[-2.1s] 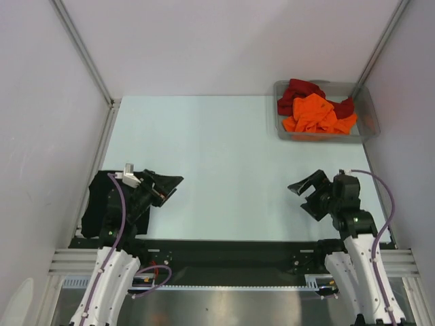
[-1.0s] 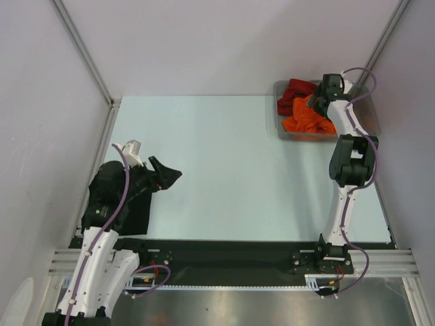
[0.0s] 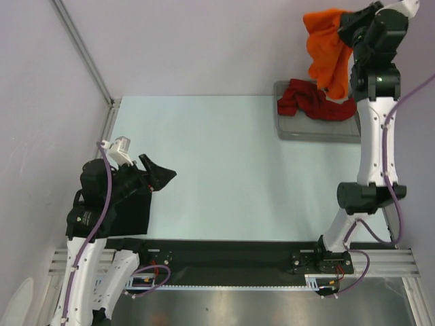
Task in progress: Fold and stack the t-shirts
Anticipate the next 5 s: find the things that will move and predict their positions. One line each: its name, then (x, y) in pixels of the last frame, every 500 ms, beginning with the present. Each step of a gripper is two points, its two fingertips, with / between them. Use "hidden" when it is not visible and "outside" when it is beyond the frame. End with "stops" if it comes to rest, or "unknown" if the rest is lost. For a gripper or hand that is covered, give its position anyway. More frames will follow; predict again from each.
orange t-shirt: (329, 51) (264, 157) (243, 200) (243, 200) (243, 200) (243, 192) (246, 168) (260, 177) (261, 191) (263, 172) (277, 194)
robot's left gripper: (160, 174)/(174, 171) (162, 181)/(176, 177) (188, 209)/(202, 206) (209, 232)/(225, 230) (216, 230)/(228, 229) (212, 214)/(212, 214) (179, 143)/(179, 143) (133, 161)/(133, 161) (171, 150)/(171, 150) (165, 152)/(165, 152) (171, 169)/(171, 169)
robot's right gripper: (344, 16)/(344, 16) (266, 108)/(281, 114) (267, 201)/(284, 208) (268, 222)/(278, 227) (266, 222)/(274, 226) (277, 214)/(277, 214) (317, 150)/(317, 150) (363, 159)/(363, 159) (308, 131)/(308, 131) (317, 138)/(317, 138) (318, 133)/(318, 133)

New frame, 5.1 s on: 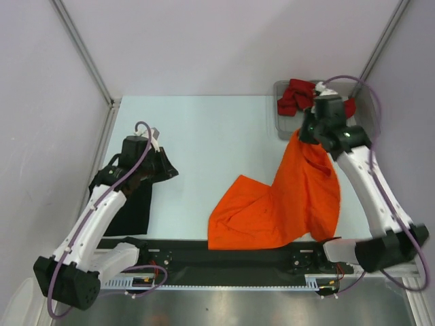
orange t-shirt: (282, 204) (273, 206) (273, 206) (259, 194) (245, 182) stops
robot's left gripper: (174, 173)/(177, 172) (204, 201)/(218, 201) (230, 189)/(241, 190) (225, 177)/(225, 177) (193, 141)/(200, 140) (168, 169)/(183, 166) (167, 198)/(175, 190) (171, 205)/(176, 197) (172, 202)/(174, 198) (172, 199)/(172, 199) (171, 197)/(171, 197)
robot's right gripper: (300, 134)/(303, 134) (286, 157)/(306, 159) (294, 184)/(313, 189) (290, 185)/(308, 191) (282, 185)/(298, 191) (275, 195)/(297, 202) (277, 201)/(295, 210) (279, 208)/(296, 217) (279, 213)/(292, 221) (278, 233)/(286, 239) (275, 232)/(280, 236)

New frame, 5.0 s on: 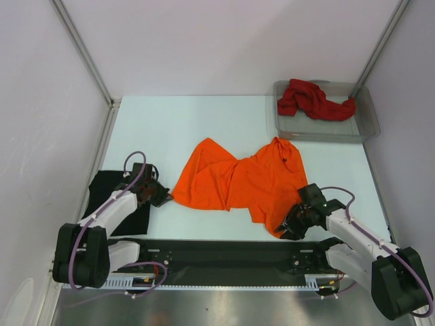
orange t-shirt: (245, 182) (245, 182) (242, 178) (239, 146) (245, 144) (253, 218) (238, 216) (237, 208) (238, 204) (246, 178) (255, 137)
robot's left gripper: (171, 197)/(171, 197) (170, 198)/(170, 198) (163, 185)/(163, 185) (133, 125)/(133, 125) (102, 87)/(102, 87) (24, 150)/(24, 150) (146, 129)/(146, 129) (171, 144)/(171, 144) (174, 133)/(174, 133) (163, 98)/(163, 98) (107, 81)/(107, 81)
robot's right gripper: (275, 232)/(280, 237) (281, 233)/(281, 233) (288, 198)/(288, 198) (331, 104)/(331, 104) (399, 76)/(399, 76) outside (328, 121)/(328, 121) (312, 146)/(312, 146) (316, 139)/(316, 139) (336, 102)/(336, 102) (406, 103)/(406, 103)

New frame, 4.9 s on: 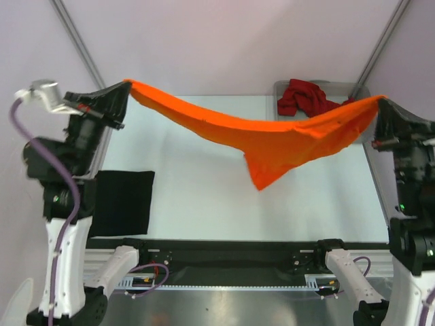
orange t-shirt: (261, 133) (242, 174) (235, 211) (239, 195) (242, 184) (243, 149) (238, 130) (226, 186) (236, 207) (242, 206) (240, 198)
robot's left gripper: (128, 79)/(128, 79) (21, 120)/(21, 120) (116, 87)/(116, 87) (177, 128)/(177, 128) (181, 128)/(181, 128) (169, 94)/(169, 94) (81, 81)/(81, 81) (36, 103)/(36, 103) (163, 114)/(163, 114) (190, 134)/(190, 134) (186, 118)/(186, 118)
robot's right gripper: (384, 95)/(384, 95) outside (380, 96)/(380, 96) (320, 121)/(320, 121) (315, 125)/(315, 125) (327, 105)/(327, 105) (395, 101)/(395, 101) (433, 123)/(433, 123) (332, 121)/(332, 121) (322, 144)/(322, 144) (321, 136)/(321, 136)

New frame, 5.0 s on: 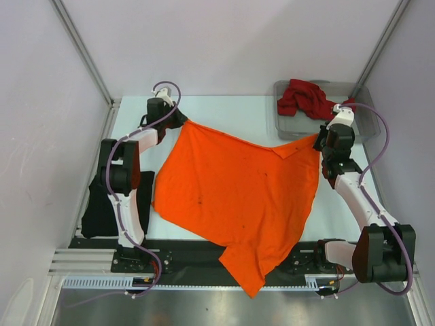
orange t-shirt: (240, 198) (240, 202) (237, 205) stops
robot's left gripper: (187, 118)/(187, 118) (189, 126)/(189, 126) (182, 140)/(182, 140) (177, 151)/(177, 151) (175, 153)/(175, 153) (174, 153)/(174, 153) (173, 153)/(173, 153) (170, 153)/(173, 153) (174, 141)/(180, 139) (192, 152)/(196, 151) (193, 150)/(196, 149)
robot's right gripper: (321, 135)/(321, 135) (321, 149)/(321, 149) (313, 176)/(313, 176) (309, 198)/(309, 198) (308, 205)/(308, 205) (306, 212)/(306, 212) (302, 218)/(302, 218) (301, 218)/(302, 220) (304, 183)/(317, 193) (312, 186)/(323, 196) (312, 190)/(320, 197)

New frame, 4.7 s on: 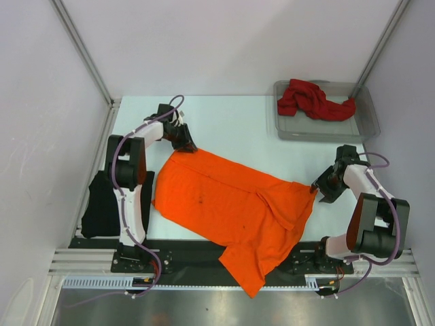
orange t-shirt: (236, 206) (236, 206) (237, 206) (245, 200) (252, 195) stops
robot's left gripper: (193, 151)/(196, 150) (193, 151)/(196, 149) (194, 149)/(196, 146) (198, 138)/(200, 135) (187, 131)/(192, 128) (197, 165)/(202, 164) stops
robot's right gripper: (313, 192)/(321, 200) (314, 192)/(318, 196) (320, 192)/(320, 192) (324, 172)/(324, 172) (330, 155)/(341, 163) (290, 171)/(290, 171) (281, 185)/(285, 185) (284, 180)/(288, 179) (285, 180)/(285, 180) (280, 184)/(280, 184) (272, 187)/(276, 187)

